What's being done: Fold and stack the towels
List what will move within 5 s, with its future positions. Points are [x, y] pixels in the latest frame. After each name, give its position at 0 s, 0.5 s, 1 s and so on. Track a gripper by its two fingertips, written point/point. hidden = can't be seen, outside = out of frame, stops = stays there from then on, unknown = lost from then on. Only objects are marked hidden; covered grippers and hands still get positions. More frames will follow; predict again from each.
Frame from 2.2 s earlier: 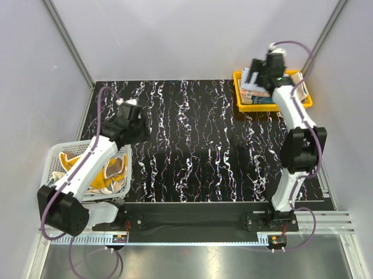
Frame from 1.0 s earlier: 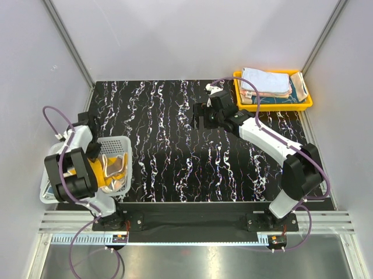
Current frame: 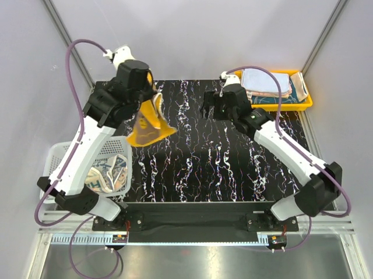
yellow and brown bear towel: [149, 117] [178, 121] [181, 118] [180, 119] [180, 119] [188, 146] [192, 159] [193, 161] [193, 160] stops
robot's left gripper: [148, 86]/[148, 86] [178, 84]/[180, 83] [166, 116]/[180, 113] [141, 119]/[153, 114] [143, 118]/[154, 113] [150, 132]/[161, 127] [167, 128]/[178, 125] [185, 117]/[197, 119] [191, 124]/[200, 126] [194, 128]/[195, 128] [191, 126]/[191, 126]
robot's right gripper: [201, 110]/[221, 110] [210, 107]/[230, 108] [206, 130]/[224, 131] [174, 134]/[189, 133] [175, 141]/[183, 140] [198, 163]/[200, 163] [213, 170]/[222, 168] [221, 161]/[228, 162] [219, 159]/[226, 161] [221, 159]/[221, 159] [228, 155]/[228, 155]

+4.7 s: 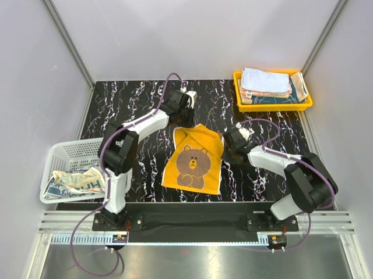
yellow and brown bear towel: [194, 160] [197, 162] [198, 163] [198, 163] [198, 163] [198, 163] [198, 163] [198, 163] [198, 163] [198, 161] [197, 142]
robot's left gripper: [194, 126]/[194, 126] [186, 128]/[186, 128] [181, 127]/[191, 128] [189, 128]/[198, 131] [195, 130]/[201, 131] [191, 129]/[200, 131] [193, 127]/[202, 129] [196, 131]/[203, 132] [198, 133]/[201, 134] [198, 126]/[198, 126] [186, 95]/[186, 95]
robot's right gripper: [223, 158]/[223, 158] [230, 153]/[230, 153] [233, 161]/[233, 162] [231, 159]/[231, 159] [230, 158]/[230, 158] [230, 158]/[230, 158] [230, 158]/[230, 158] [229, 157]/[230, 157] [229, 157]/[229, 157] [231, 142]/[232, 142] [233, 105]/[234, 105]

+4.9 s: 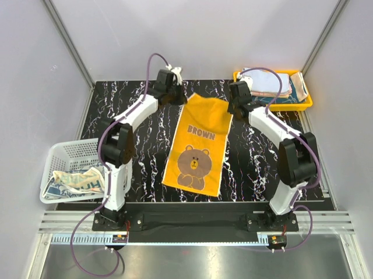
yellow and brown bear towel: [198, 145] [192, 122] [186, 136] [186, 135] [186, 136] [186, 136] [186, 136] [186, 136] [187, 135] [189, 138] [190, 139]
robot's left gripper: [187, 101]/[187, 101] [179, 88]/[179, 88] [165, 114]/[171, 112] [165, 98]/[174, 95] [177, 109]/[186, 108] [180, 107]/[187, 107] [183, 107]/[185, 107] [185, 107]/[185, 107] [182, 105]/[182, 105] [176, 113]/[176, 113] [171, 120]/[171, 120]
robot's right gripper: [233, 108]/[233, 108] [230, 92]/[230, 92] [205, 123]/[206, 123] [209, 127]/[216, 127] [212, 127]/[217, 128] [212, 132]/[216, 133] [213, 133]/[217, 134] [213, 132]/[219, 135] [212, 135]/[214, 136] [216, 137]/[216, 137] [219, 132]/[219, 132]

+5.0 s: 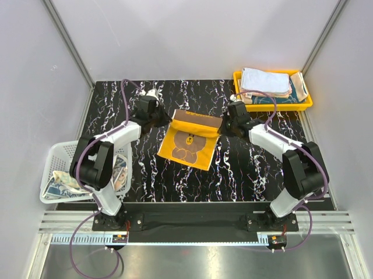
yellow and brown bear towel: [190, 139] [190, 140] [189, 141] [189, 141] [189, 141] [189, 141] [191, 130] [190, 131] [190, 135] [189, 138] [188, 141]
robot's left gripper: [171, 120]/[171, 120] [168, 139]/[168, 139] [169, 137]/[169, 137] [168, 137]/[169, 137] [169, 135]/[169, 135] [169, 133]/[169, 133] [174, 88]/[174, 88] [172, 85]/[172, 85] [169, 101]/[169, 101] [164, 109]/[164, 109] [163, 116]/[163, 116]
robot's right gripper: [219, 132]/[219, 132] [219, 150]/[224, 151] [215, 138]/[219, 139] [215, 140]/[219, 141] [214, 142]/[218, 143] [216, 144]/[216, 144] [216, 110]/[216, 110] [222, 100]/[222, 100] [218, 118]/[218, 118] [214, 126]/[214, 126] [213, 132]/[213, 132]

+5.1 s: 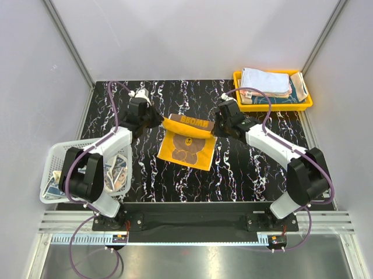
yellow and brown bear towel: [188, 142] [188, 142] [188, 142] [188, 142] [188, 142] [188, 143] [188, 143] [190, 149] [191, 158] stops
robot's left gripper: [163, 118]/[163, 118] [162, 124]/[162, 124] [161, 130]/[161, 130] [161, 139]/[162, 139] [157, 145]/[162, 143] [159, 135]/[165, 133] [161, 151]/[166, 149] [164, 164]/[168, 163] [162, 157]/[171, 154] [165, 140]/[172, 140] [161, 136]/[168, 136]
robot's right gripper: [213, 133]/[213, 133] [212, 139]/[212, 139] [211, 143]/[211, 143] [211, 151]/[211, 151] [209, 161]/[213, 162] [207, 153]/[211, 154] [204, 165]/[208, 166] [213, 174]/[217, 175] [214, 159]/[221, 160] [214, 138]/[219, 139] [215, 139]/[220, 140]

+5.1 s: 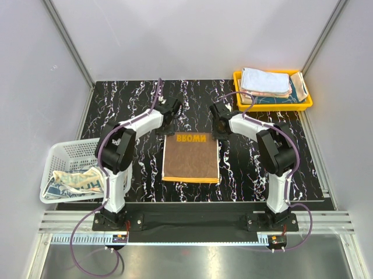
robot's left gripper: [162, 135]/[169, 135] [163, 134]/[170, 134] [164, 134]/[172, 133] [163, 133]/[172, 132] [164, 132]/[171, 131] [168, 130]/[170, 130] [169, 128]/[169, 128] [167, 119]/[167, 119] [165, 131]/[165, 131] [163, 142]/[163, 142] [162, 151]/[162, 151]
robot's right gripper: [215, 139]/[220, 140] [215, 138]/[220, 138] [216, 134]/[221, 134] [215, 133]/[218, 133] [216, 133]/[218, 134] [217, 133]/[218, 133] [218, 130]/[218, 130] [220, 121]/[220, 121] [219, 135]/[219, 135] [217, 150]/[217, 150] [216, 158]/[216, 158]

